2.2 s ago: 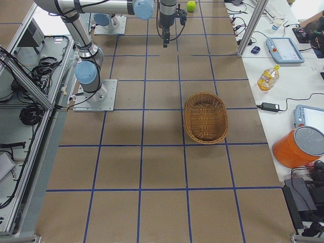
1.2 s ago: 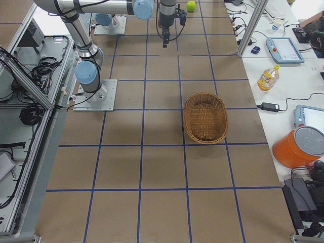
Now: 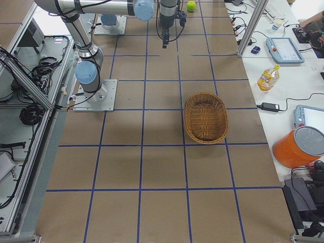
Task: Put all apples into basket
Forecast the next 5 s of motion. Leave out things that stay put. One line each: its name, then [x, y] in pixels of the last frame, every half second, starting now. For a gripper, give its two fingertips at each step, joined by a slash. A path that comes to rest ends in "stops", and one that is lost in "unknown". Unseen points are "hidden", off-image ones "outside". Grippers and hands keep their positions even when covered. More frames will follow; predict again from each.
red apple: hidden hidden hidden hidden [174, 39] [174, 45] [175, 50] [176, 54] stops
robot's left gripper: [165, 16]/[164, 22] [163, 19]/[163, 25] [165, 21]/[165, 25] [173, 23]/[174, 28] [175, 41]/[178, 45] [174, 46]/[179, 52] [178, 33]/[183, 39] [176, 12]/[178, 18] [174, 0]/[175, 6] [174, 1]/[174, 7] outside/[167, 3]
robot's right gripper: [163, 37]/[164, 48] [163, 37]/[164, 48] [164, 38]/[165, 48] [165, 38]/[166, 48] [166, 41]/[167, 52] [169, 45]/[170, 55] [174, 46]/[174, 56] [179, 45]/[178, 54] [180, 44]/[180, 52] [178, 44]/[178, 53] [177, 46]/[177, 54]

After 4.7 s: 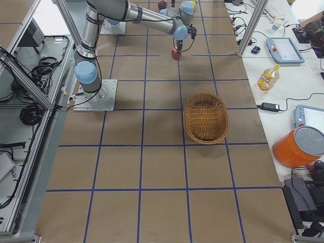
red apple: [176, 54] [176, 54] [176, 54] [177, 55] [180, 58] [182, 61] [190, 76] [198, 94] [205, 112] [209, 123] [210, 128]
dark purple apple: [162, 6] [162, 6] [162, 6] hidden hidden hidden hidden [176, 50] stops
robot's left gripper: [174, 1]/[173, 7] outside/[164, 4] [164, 4]/[161, 8] [163, 5]/[161, 9] [165, 3]/[163, 7] [169, 11]/[168, 16] [175, 33]/[177, 38] [175, 47]/[177, 51] [177, 41]/[180, 45] [181, 23]/[184, 28] [186, 6]/[186, 12]
robot's right gripper: [178, 44]/[178, 53] [177, 46]/[177, 54] [177, 47]/[177, 56] [177, 48]/[176, 57] [178, 46]/[178, 53] [183, 54]/[182, 62] [190, 70]/[190, 79] [199, 91]/[202, 101] [205, 109]/[209, 119] [208, 120]/[213, 131] [206, 123]/[211, 133]

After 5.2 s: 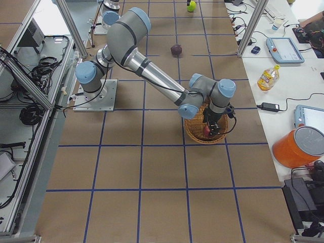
dark purple apple: [176, 50] [176, 50] [176, 50] [176, 50] [176, 50] [176, 50] [176, 49] [177, 49] [180, 53] [188, 66] [197, 79]
green apple: [191, 6] [191, 6] [191, 6] hidden hidden [191, 6] [191, 6] [191, 6] [191, 10] [190, 21] [188, 32]
robot's left gripper: outside/[188, 6] outside/[190, 1] outside/[191, 4] outside/[192, 6] [191, 2]/[191, 8] [191, 3]/[191, 8] [191, 4]/[190, 9] [191, 3]/[191, 9] [191, 7]/[191, 12] [189, 15]/[190, 20] [188, 28]/[190, 35]
robot's right gripper: [205, 123]/[210, 135] [201, 111]/[206, 124] [197, 73]/[199, 86] [192, 48]/[192, 58] [186, 41]/[186, 50] [180, 41]/[180, 50] [177, 43]/[176, 52] [176, 46]/[176, 54] [179, 46]/[179, 53] [192, 57]/[191, 64] [198, 75]/[198, 84]

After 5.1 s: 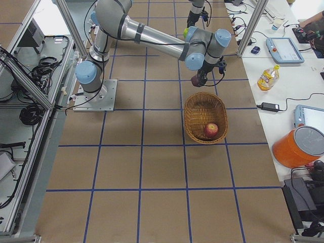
dark purple apple: [198, 80] [201, 93] [204, 106] [205, 113] [205, 115] stops
green apple: [188, 33] [184, 41] [181, 48] [179, 52] stops
robot's left gripper: [187, 31]/[189, 37] [182, 46]/[185, 52] [176, 48]/[180, 55] [180, 30]/[185, 36] [174, 5]/[177, 11] [175, 0]/[177, 5] outside stops
robot's right gripper: [198, 77]/[198, 86] [202, 94]/[204, 103] [204, 103]/[206, 112] [205, 113]/[208, 123] [204, 113]/[207, 124] [201, 94]/[204, 107] [198, 60]/[199, 71] [190, 44]/[189, 54] [186, 43]/[185, 52] [183, 45]/[182, 54] [179, 48]/[178, 57]

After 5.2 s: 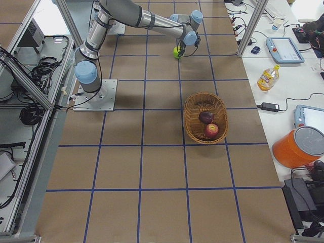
green apple: [179, 52] [186, 48] [197, 65] [200, 79] [202, 92] [202, 101] [201, 103] stops
robot's right gripper: [180, 48]/[178, 56] [187, 45]/[185, 53] [200, 59]/[198, 68] [203, 80]/[203, 90] [204, 94]/[204, 104] [203, 97]/[203, 107] [202, 94]/[202, 105] [199, 69]/[201, 79] [183, 35]/[183, 45] [171, 36]/[171, 45] [173, 40]/[172, 50]

